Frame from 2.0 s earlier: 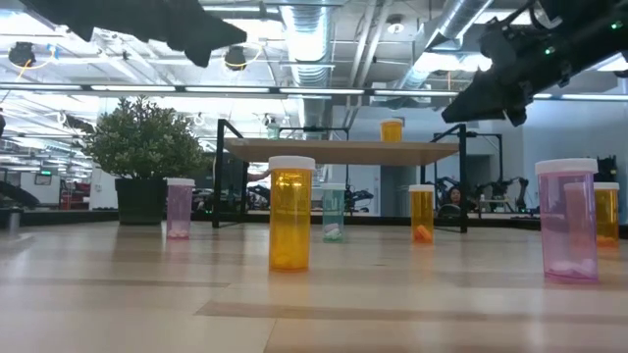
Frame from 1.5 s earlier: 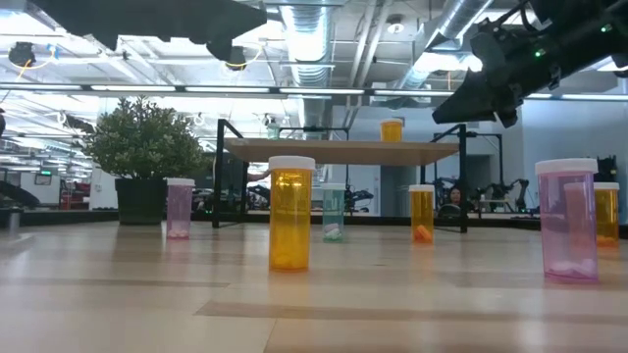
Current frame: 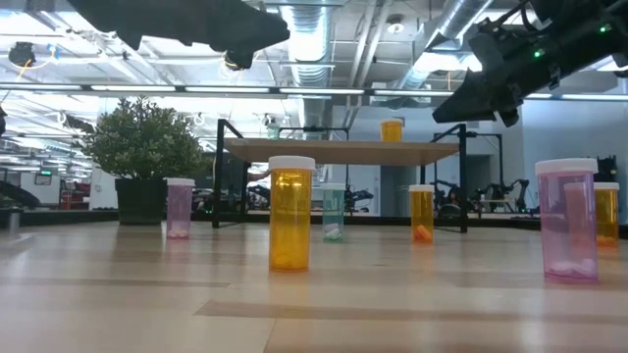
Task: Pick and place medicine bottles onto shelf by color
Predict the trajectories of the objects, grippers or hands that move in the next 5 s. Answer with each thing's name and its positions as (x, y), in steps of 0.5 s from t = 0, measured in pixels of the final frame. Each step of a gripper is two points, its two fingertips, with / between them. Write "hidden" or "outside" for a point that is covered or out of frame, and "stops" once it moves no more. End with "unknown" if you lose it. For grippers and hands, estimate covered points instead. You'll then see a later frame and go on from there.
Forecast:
robot's left gripper: (290, 35)/(287, 29) (288, 40)/(285, 36) (289, 34)/(286, 29) (287, 45)/(284, 40) (292, 22)/(290, 15) (288, 30)/(284, 24) (285, 42)/(282, 36) (254, 90)/(249, 84) (210, 120)/(206, 112) (210, 123)/(204, 106) (220, 94)/(210, 76)

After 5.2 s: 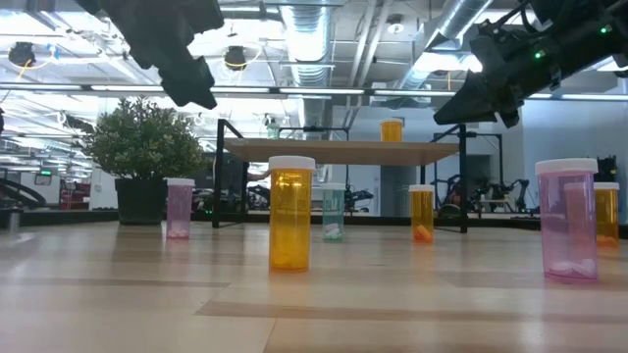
pink pill bottle: (179, 209) (179, 209) (179, 209) (179, 209) (180, 209) (182, 209) (209, 176) (246, 116) (265, 104) (279, 117) (282, 120)
robot's left gripper: (215, 106)/(205, 90) (233, 103)/(228, 84) (202, 154)/(202, 142) (179, 170)/(175, 157) (181, 204)/(172, 202) (184, 206)/(178, 205) (202, 192)/(200, 190) (259, 93)/(260, 91) (260, 105)/(262, 103) (279, 117)/(281, 115) (281, 116)/(283, 114)

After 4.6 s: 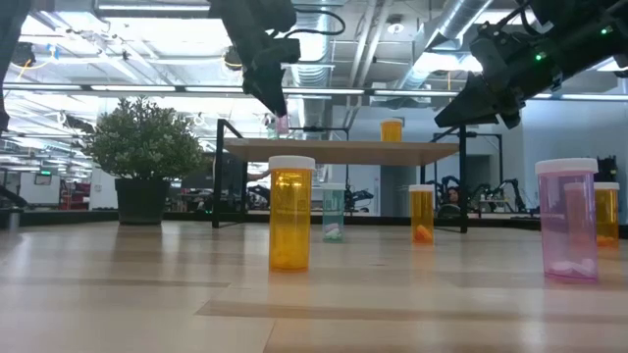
pink pill bottle: (282, 120) (282, 121) (276, 124) (271, 126) stops
robot's left gripper: (280, 117)/(282, 115) (281, 118)/(283, 116) (269, 123)/(271, 122) (267, 124)/(269, 123) (271, 132)/(273, 131) (263, 135)/(267, 133) (258, 121)/(261, 119) (251, 65)/(252, 57) (202, 94)/(195, 81) (162, 122)/(149, 107) (169, 95)/(162, 69)

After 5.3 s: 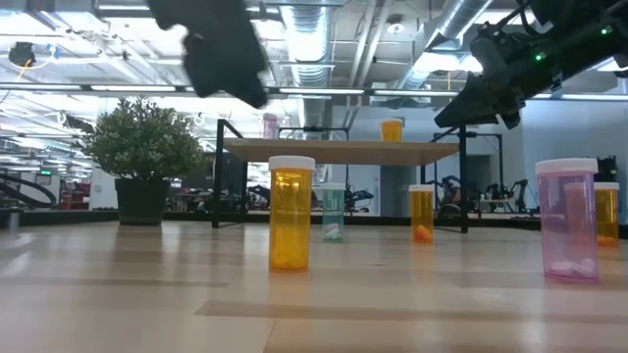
amber pill bottle: (290, 214) (290, 214) (290, 214) (290, 214) (293, 213) (292, 140) (282, 98) (268, 109) (268, 115) (268, 121) (268, 124)
robot's left gripper: (266, 103)/(262, 75) (292, 128)/(290, 97) (299, 166)/(295, 144) (308, 181)/(304, 162) (302, 180)/(300, 172) (293, 126)/(294, 116) (276, 77)/(281, 72) (267, 100)/(272, 97) (264, 111)/(269, 109) stops

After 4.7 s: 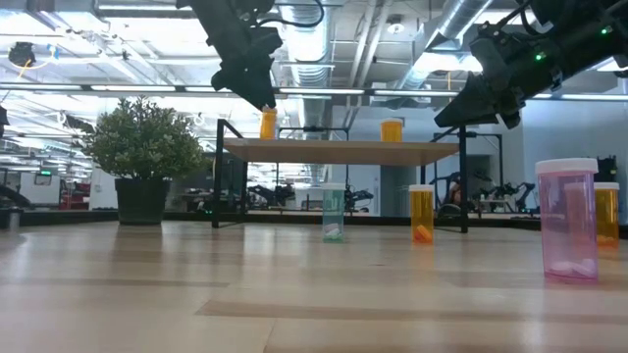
robot's left gripper: (265, 111)/(272, 108) (262, 111)/(270, 109) (251, 78)/(258, 74) (256, 21)/(262, 13) outside outside outside outside outside outside outside

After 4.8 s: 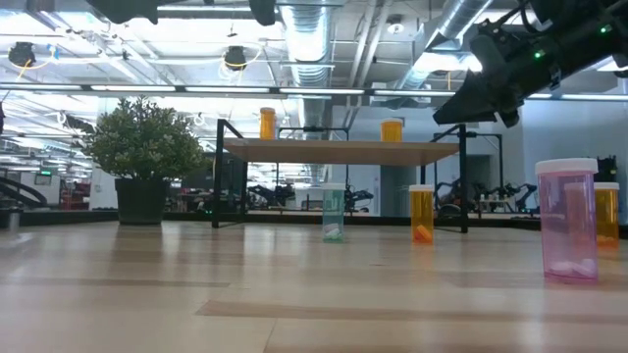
amber bottle with orange pills: (422, 214) (422, 214) (422, 214) (422, 214) (422, 214) (422, 214) (422, 214) (401, 220) (368, 228) (343, 232) (344, 232)
robot's left gripper: outside outside outside outside outside outside outside outside outside (322, 17)/(321, 1) (307, 94)/(307, 79)
robot's right gripper: (434, 116)/(437, 119) (431, 110)/(434, 115) (435, 48)/(434, 57) (431, 117)/(432, 123) (420, 145)/(422, 150) (412, 147)/(415, 152) (414, 148)/(419, 157) (425, 172)/(427, 175) (416, 208)/(421, 208) (409, 159)/(412, 165) (415, 141)/(416, 148)

